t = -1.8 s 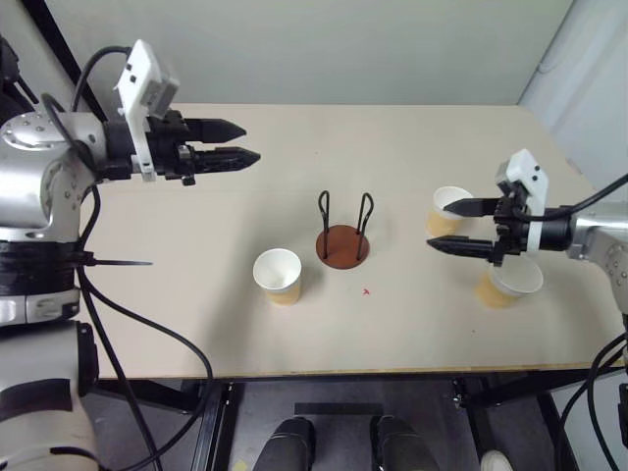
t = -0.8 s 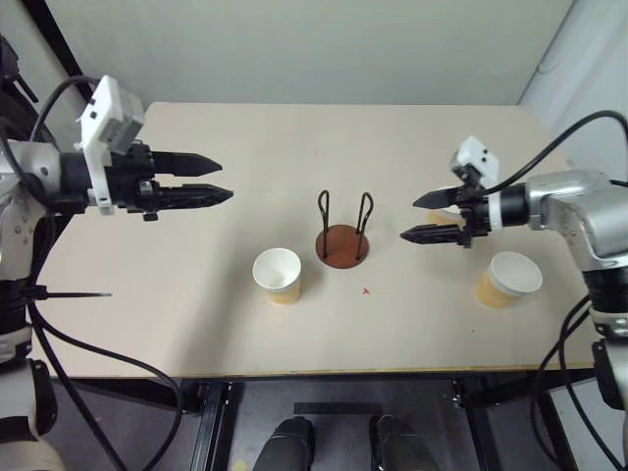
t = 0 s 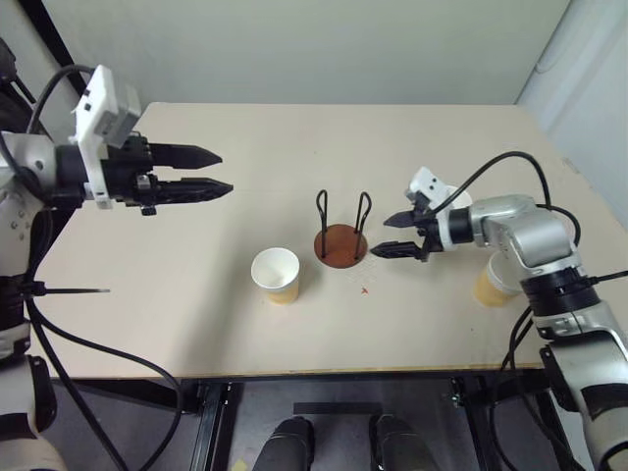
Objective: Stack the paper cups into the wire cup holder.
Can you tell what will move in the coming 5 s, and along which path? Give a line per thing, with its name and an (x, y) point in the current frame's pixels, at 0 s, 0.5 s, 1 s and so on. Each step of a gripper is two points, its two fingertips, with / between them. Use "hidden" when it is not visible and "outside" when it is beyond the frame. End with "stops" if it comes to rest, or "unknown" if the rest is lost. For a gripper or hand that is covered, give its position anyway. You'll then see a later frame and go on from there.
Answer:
wire cup holder with wooden base: (344, 235) (344, 235) (355, 245) (378, 260) (388, 263) (392, 263) stops
tan paper cup: (449, 211) (449, 211) (449, 211) (449, 211) (449, 211) (449, 211) (449, 211) (449, 211) (452, 209) (437, 199) (420, 191)
left gripper: (223, 160)/(234, 187) (221, 158)/(231, 186) (228, 176)/(238, 202) (245, 187)/(252, 215) (253, 184)/(259, 213) (257, 180)/(263, 209) (265, 174)/(270, 203) (267, 169)/(271, 199) (265, 170)/(269, 200) (268, 170)/(272, 201) (273, 170)/(277, 201)
right gripper: (383, 223)/(370, 250) (366, 222)/(359, 238) (373, 231)/(369, 239) (400, 249)/(397, 255) (432, 235)/(427, 250) (466, 210)/(457, 237) (465, 194)/(458, 227) (457, 198)/(456, 230) (454, 208)/(452, 225) (443, 207)/(438, 219) (431, 204)/(425, 217)

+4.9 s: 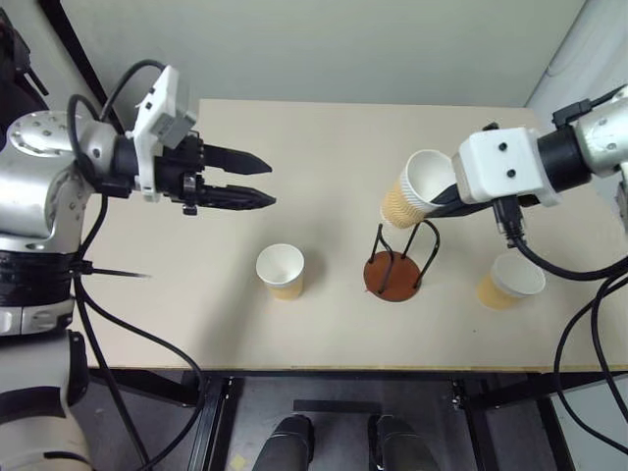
tan paper cup: (418, 189) (419, 209) (411, 242) (406, 256) (403, 255) (403, 255) (403, 255) (403, 255) (403, 255) (403, 253) (402, 249)
tan paper cup: (509, 280) (509, 280) (514, 283) (514, 282) (511, 280) (506, 276) (490, 220) (459, 166) (426, 210) (416, 225) (416, 215)
left gripper: (273, 170)/(277, 201) (272, 171)/(276, 201) (274, 171)/(278, 201) (289, 173)/(291, 203) (301, 172)/(300, 203) (297, 171)/(297, 202) (289, 172)/(289, 203) (284, 172)/(285, 203) (285, 170)/(286, 202) (282, 167)/(285, 199) (280, 168)/(283, 199)
right gripper: (430, 202)/(424, 216) (429, 221)/(425, 235) (437, 222)/(438, 238) (475, 240)/(480, 273) (510, 267)/(516, 312) (507, 274)/(510, 301) (489, 232)/(486, 241) (463, 183)/(460, 193) (433, 224)/(432, 233) (424, 239)/(424, 248) (424, 228)/(423, 236)

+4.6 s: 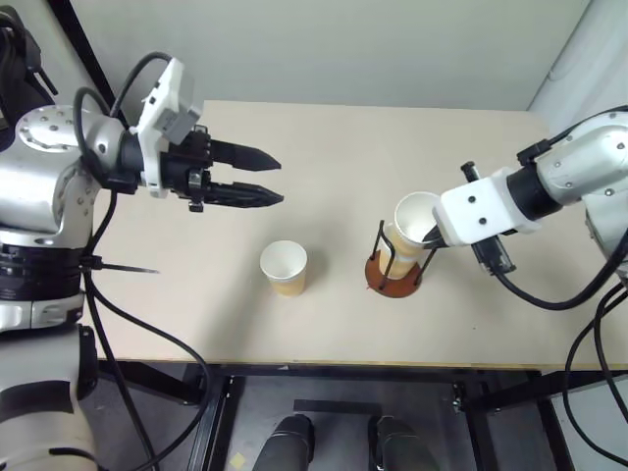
tan paper cup: (415, 225) (416, 212) (410, 227) (405, 239) (403, 244) stops
tan paper cup: (285, 268) (285, 268) (285, 268) (283, 268) (282, 268) (282, 268) (282, 268) (282, 268) (282, 268) (282, 268) (281, 254)
left gripper: (282, 167)/(285, 198) (280, 168)/(283, 199) (278, 167)/(281, 199) (273, 179)/(276, 211) (262, 208)/(260, 242) (254, 227)/(248, 260) (252, 244)/(249, 261) (257, 249)/(251, 272) (267, 252)/(254, 290) (274, 266)/(261, 297) (276, 259)/(273, 276)
right gripper: (423, 238)/(423, 247) (424, 226)/(423, 234) (415, 233)/(419, 243) (400, 223)/(405, 239) (379, 192)/(382, 217) (386, 187)/(390, 213) (410, 193)/(415, 219) (417, 191)/(423, 218) (420, 189)/(425, 216) (422, 191)/(428, 218) (428, 195)/(433, 219)

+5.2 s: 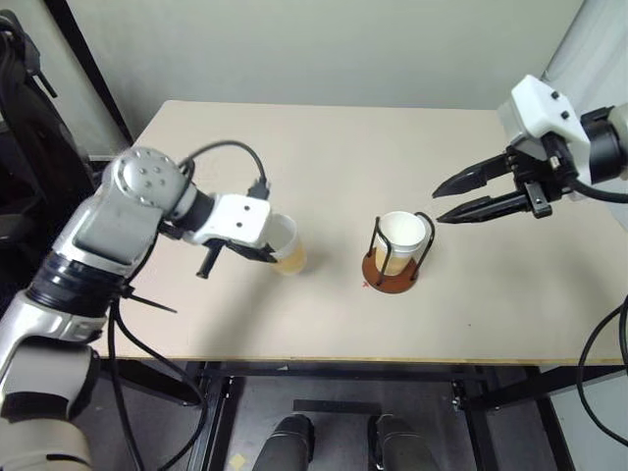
wire cup holder with wooden base: (398, 258) (398, 258) (404, 258) (410, 259) (416, 260) (417, 260) (419, 260) (420, 260) (421, 260) (422, 260) (411, 255)
tan paper cup: (401, 250) (401, 250) (408, 250) (414, 251) (419, 251) (420, 251) (423, 251) (424, 251) (425, 251) (426, 251) (414, 247)
tan paper cup: (403, 244) (403, 244) (410, 244) (416, 245) (422, 245) (423, 245) (426, 246) (427, 246) (428, 246) (429, 246) (416, 242)
tan paper cup: (281, 244) (328, 184) (362, 188) (394, 167) (419, 176) (431, 185) (436, 191) (435, 202) (434, 213) (432, 239) (419, 236)
left gripper: (276, 251)/(278, 262) (315, 187)/(321, 205) (351, 187)/(355, 205) (384, 165)/(387, 184) (410, 176)/(411, 193) (422, 187)/(421, 204) (428, 193)/(426, 210) (430, 202)/(425, 218) (432, 211)/(425, 226) (439, 205)/(417, 235) (304, 53)/(318, 95)
right gripper: (432, 196)/(436, 220) (459, 199)/(462, 221) (494, 167)/(494, 193) (507, 172)/(504, 198) (501, 173)/(498, 201) (504, 175)/(500, 204) (503, 179)/(499, 207) (504, 181)/(499, 209) (504, 183)/(499, 211) (505, 184)/(500, 211) (478, 178)/(473, 199)

